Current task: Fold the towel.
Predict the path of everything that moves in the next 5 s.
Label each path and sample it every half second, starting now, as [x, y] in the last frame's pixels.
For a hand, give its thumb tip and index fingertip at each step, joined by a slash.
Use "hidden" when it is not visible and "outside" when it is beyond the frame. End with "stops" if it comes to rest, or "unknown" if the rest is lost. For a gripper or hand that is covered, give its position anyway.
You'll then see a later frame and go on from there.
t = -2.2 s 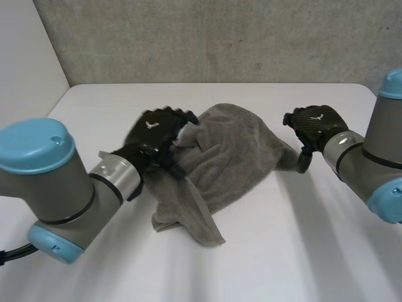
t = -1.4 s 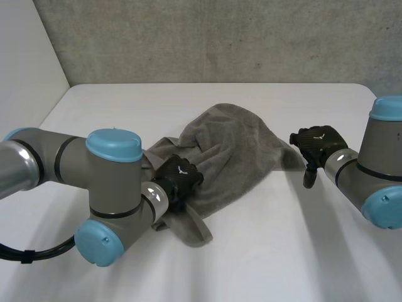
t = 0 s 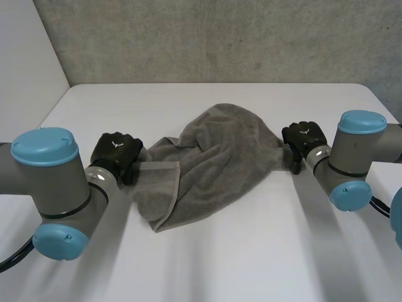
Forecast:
grey towel: [207, 165] [206, 163] [209, 154] [225, 151] [221, 126] [215, 171] [214, 177] [214, 177] [219, 174] [224, 173] [220, 169]
left robot hand: [130, 179]/[141, 157] [128, 171]/[137, 151] [108, 137]/[111, 121] [79, 106]/[80, 90] [93, 83]/[100, 67] [105, 171]/[122, 143] [104, 217]/[135, 169] [107, 233]/[138, 196] [111, 220]/[132, 197] [93, 177]/[108, 157] [92, 125]/[98, 107]
right robot hand: [295, 172]/[285, 142] [294, 151]/[288, 132] [325, 103]/[318, 84] [371, 74]/[362, 52] [361, 67]/[354, 45] [348, 176]/[335, 157] [340, 199]/[324, 178] [339, 202]/[323, 180] [355, 174]/[341, 153] [369, 140]/[356, 120] [343, 129]/[327, 112]

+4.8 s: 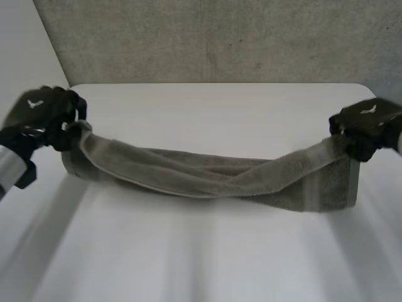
grey towel: [220, 176] [218, 149] [216, 121] [221, 151] [212, 187] [202, 120] [211, 128] [226, 170] [228, 181] stops
left robot hand: [73, 141]/[82, 123] [102, 112]/[108, 94] [92, 95]/[103, 78] [55, 80]/[68, 57] [74, 111]/[84, 91] [78, 80]/[85, 64] [82, 112]/[88, 100] [84, 157]/[90, 145] [97, 155]/[103, 141] [111, 148]/[115, 128] [112, 148]/[115, 121]
right robot hand: [352, 152]/[335, 133] [334, 123]/[320, 107] [339, 125]/[327, 105] [380, 91]/[366, 63] [344, 126]/[330, 106] [339, 114]/[327, 95] [351, 130]/[340, 110] [368, 167]/[354, 148] [362, 179]/[348, 162] [347, 175]/[337, 142] [355, 183]/[338, 134]

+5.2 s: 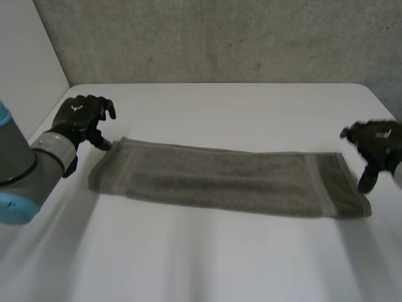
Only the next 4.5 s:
grey towel: [227, 180] [227, 180] [236, 178] [247, 182] [259, 185] [264, 187] stops
left robot hand: [109, 147]/[114, 118] [116, 169]/[121, 134] [116, 171]/[123, 137] [126, 164]/[134, 126] [136, 158]/[144, 114] [140, 154]/[147, 107] [140, 151]/[145, 104] [140, 149]/[143, 100] [141, 151]/[144, 101] [144, 154]/[147, 106]
right robot hand: [363, 189]/[342, 136] [351, 226]/[332, 189] [371, 206]/[358, 183] [317, 195]/[299, 164] [263, 184]/[239, 144] [254, 179]/[228, 136] [273, 178]/[250, 135] [292, 177]/[272, 133] [313, 190]/[296, 153] [334, 213]/[320, 187]

